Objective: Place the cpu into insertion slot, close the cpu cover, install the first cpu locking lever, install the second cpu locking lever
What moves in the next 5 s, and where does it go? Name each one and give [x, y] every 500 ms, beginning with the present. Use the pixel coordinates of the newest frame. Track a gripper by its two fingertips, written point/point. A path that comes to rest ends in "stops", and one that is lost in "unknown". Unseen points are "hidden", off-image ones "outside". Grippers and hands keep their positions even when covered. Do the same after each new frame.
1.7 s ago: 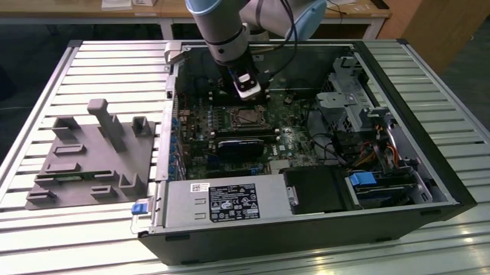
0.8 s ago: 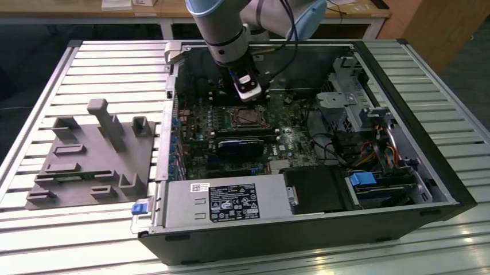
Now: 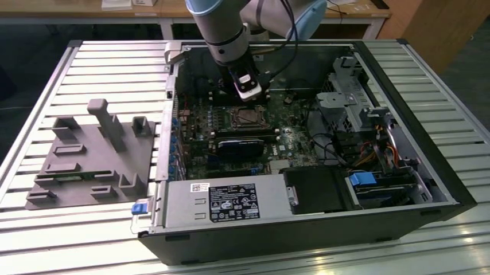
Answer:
gripper: [252, 108]/[252, 108] [252, 105]/[252, 105] [252, 103]/[252, 103] [253, 99]/[253, 99] [253, 96]/[253, 96] [253, 94]/[253, 94] [253, 95]/[253, 95] [250, 96]/[250, 96] [247, 97]/[247, 97] stops

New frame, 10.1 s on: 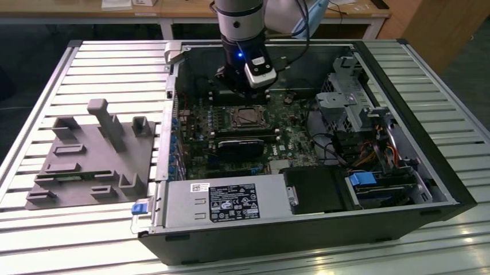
gripper: [250, 108]/[250, 108] [250, 109]/[250, 109] [251, 111]/[251, 111] [251, 114]/[251, 114] [251, 118]/[251, 118] [250, 120]/[250, 120] [249, 122]/[249, 122] [248, 122]/[248, 122] stops

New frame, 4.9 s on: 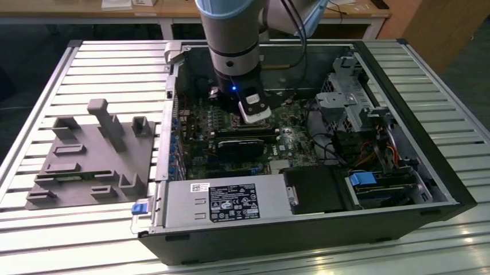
gripper: [245, 124]/[245, 124] [244, 125]/[244, 125] [243, 125]/[243, 125] [242, 127]/[242, 127] [241, 127]/[241, 127] [240, 128]/[240, 128] [238, 129]/[238, 129] [237, 130]/[237, 130] stops

